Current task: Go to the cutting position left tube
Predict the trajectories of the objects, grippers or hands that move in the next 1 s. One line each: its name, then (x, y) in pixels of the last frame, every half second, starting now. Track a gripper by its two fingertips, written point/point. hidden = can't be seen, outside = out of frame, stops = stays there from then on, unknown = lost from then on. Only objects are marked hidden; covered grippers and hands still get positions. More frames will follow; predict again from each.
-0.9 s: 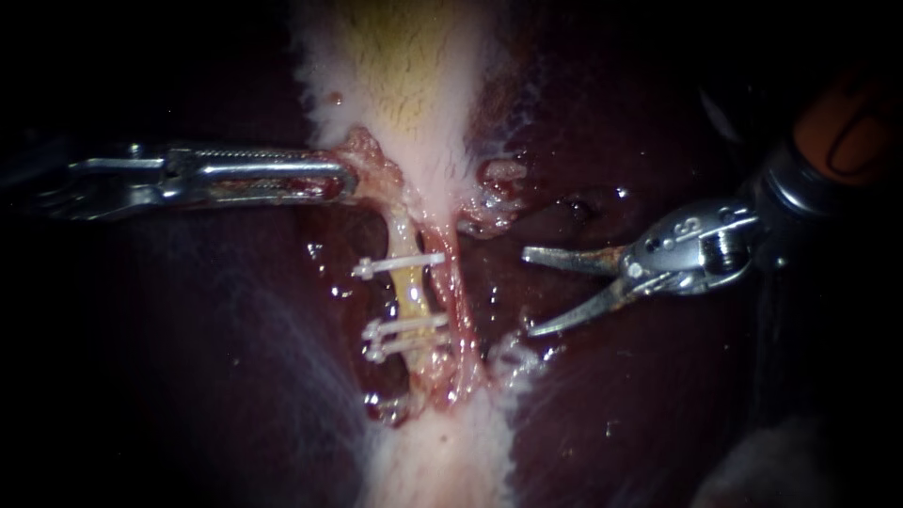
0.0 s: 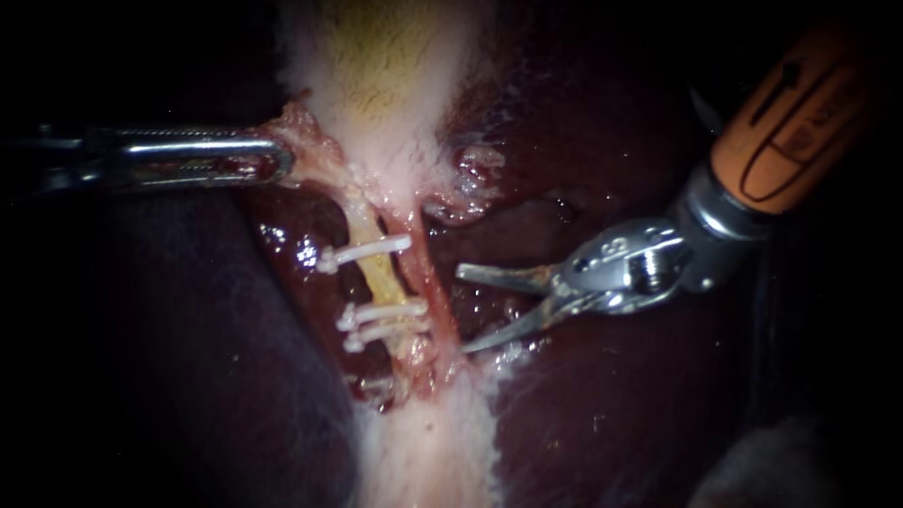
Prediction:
right gripper: (459, 271)/(463, 349) (410, 266)/(406, 341) (384, 264)/(359, 328)

